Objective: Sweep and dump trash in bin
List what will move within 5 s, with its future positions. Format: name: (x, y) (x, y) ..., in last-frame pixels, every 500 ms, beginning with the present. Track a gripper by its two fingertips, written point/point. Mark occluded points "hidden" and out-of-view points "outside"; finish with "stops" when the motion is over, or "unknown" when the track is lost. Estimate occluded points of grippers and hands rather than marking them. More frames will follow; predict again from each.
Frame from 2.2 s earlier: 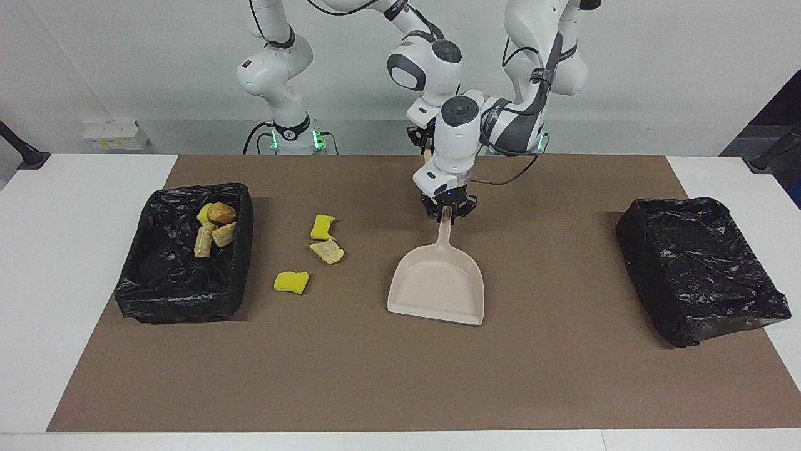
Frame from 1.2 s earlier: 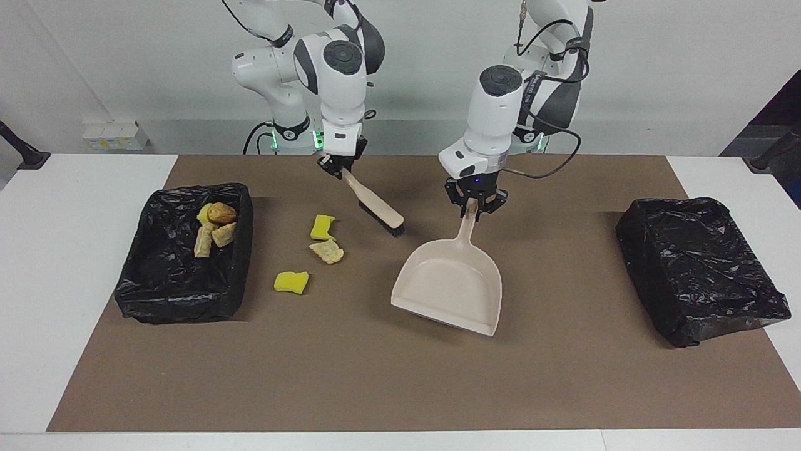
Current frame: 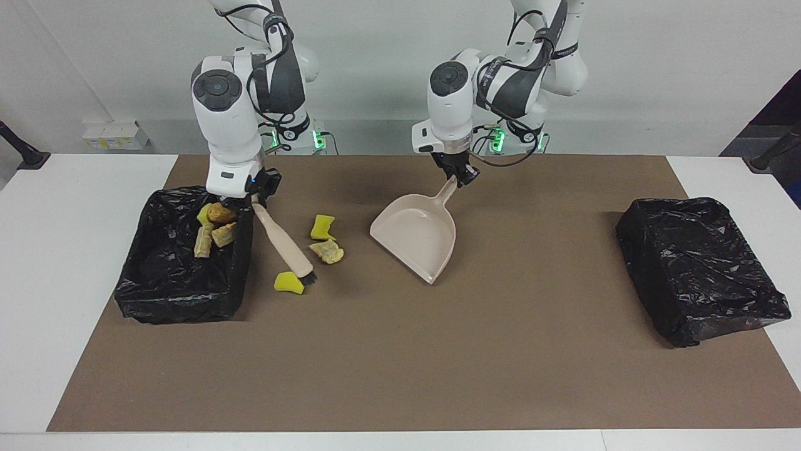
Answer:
beige dustpan: (414, 232) (393, 216) (377, 207) (378, 208) (386, 215) (393, 222) (390, 218) (386, 213) (382, 205) stops
beige hand brush with black bristles: (283, 242) (259, 248) (255, 249) (293, 241) (342, 220) (372, 198) (347, 202) (314, 208) (305, 211) (327, 205) (361, 194)
yellow sponge piece: (323, 227) (323, 227) (323, 227) (323, 226) (325, 223) (329, 220) (330, 220) (329, 220) (317, 219) (337, 213) (370, 210)
yellow sponge piece: (292, 282) (292, 282) (292, 282) (320, 272) (371, 253) (398, 244) (394, 240) (387, 235) (382, 227) stops
pale bread-like scrap: (327, 252) (327, 252) (327, 252) (334, 248) (361, 232) (393, 215) (396, 209) (393, 205) (388, 198) stops
robot's left gripper: (451, 180)/(460, 186) (433, 166)/(441, 173) (421, 167)/(427, 174) (421, 167)/(427, 174) (431, 177)/(438, 184) (435, 181)/(442, 188) (435, 181)/(442, 188) (432, 177)/(438, 184) (429, 170)/(434, 178) stops
robot's right gripper: (254, 212)/(263, 207) (256, 205)/(266, 206) (261, 209)/(270, 210) (291, 207)/(301, 206) (324, 187)/(333, 185) (359, 163)/(368, 161) (337, 161)/(346, 160) (304, 172)/(313, 171) (292, 176)/(301, 175) (320, 170)/(329, 169) (354, 161)/(362, 161)

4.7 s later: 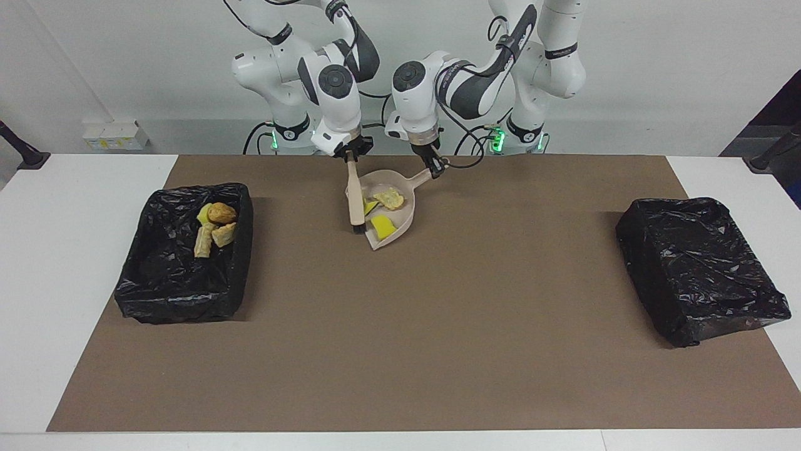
beige dustpan: (382, 205) (382, 205) (382, 213) (414, 217) (496, 230) (614, 235) (708, 242) (748, 239) (774, 232) (787, 216) (790, 209)
beige hand brush with black bristles: (355, 193) (367, 195) (367, 188) (367, 187) (385, 173) (419, 164) (434, 168) (439, 177) (438, 182) (432, 180) (431, 177)
yellow sponge piece: (367, 207) (374, 214) (366, 215) (395, 218) (475, 229) (590, 232) (674, 241) (696, 246) (698, 259) (695, 264) (695, 264)
yellow sponge piece: (383, 227) (383, 228) (381, 235) (407, 239) (492, 254) (619, 257) (720, 263) (755, 258) (763, 252) (740, 249) (740, 249)
pale bread-like scrap: (389, 198) (389, 199) (388, 205) (415, 210) (498, 223) (616, 225) (700, 230) (721, 228) (705, 232) (667, 230) (664, 226)
robot's left gripper: (430, 170)/(435, 177) (429, 171)/(435, 179) (431, 179)/(436, 187) (464, 183)/(469, 191) (554, 199)/(560, 208) (674, 197)/(685, 206) outside outside outside outside outside
robot's right gripper: (348, 161)/(356, 160) (359, 161)/(368, 160) (354, 154)/(364, 152) (352, 153)/(362, 151) (371, 141)/(380, 140) (405, 135)/(414, 133) (428, 140)/(436, 139) (433, 152)/(441, 151) (428, 155)/(435, 155) (424, 153)/(432, 153) (421, 153)/(434, 153)

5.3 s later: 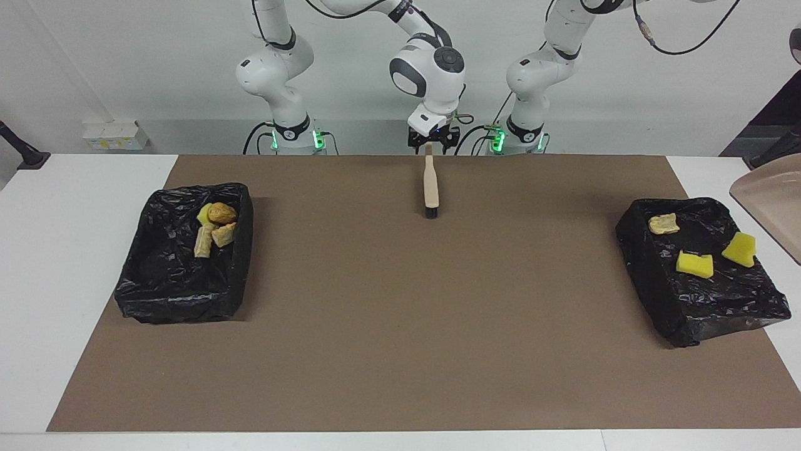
beige dustpan: (791, 205) (730, 225) (612, 256) (526, 277) (482, 288) (462, 287) (445, 280) stops
robot's left gripper: outside outside (653, 193)/(669, 200) (545, 210)/(558, 215) (488, 227)/(500, 230) (465, 228)/(477, 229) (438, 224)/(449, 225) (437, 224)/(451, 225) (467, 231)/(504, 237) (568, 198)/(614, 208) (590, 145)/(637, 155)
robot's right gripper: (418, 153)/(443, 153) (391, 164)/(425, 160) (317, 197)/(356, 189) (229, 180)/(275, 174) (218, 141)/(266, 137) (211, 131)/(259, 129) (205, 128)/(253, 127) (206, 122)/(253, 122) (199, 121)/(246, 122) stops

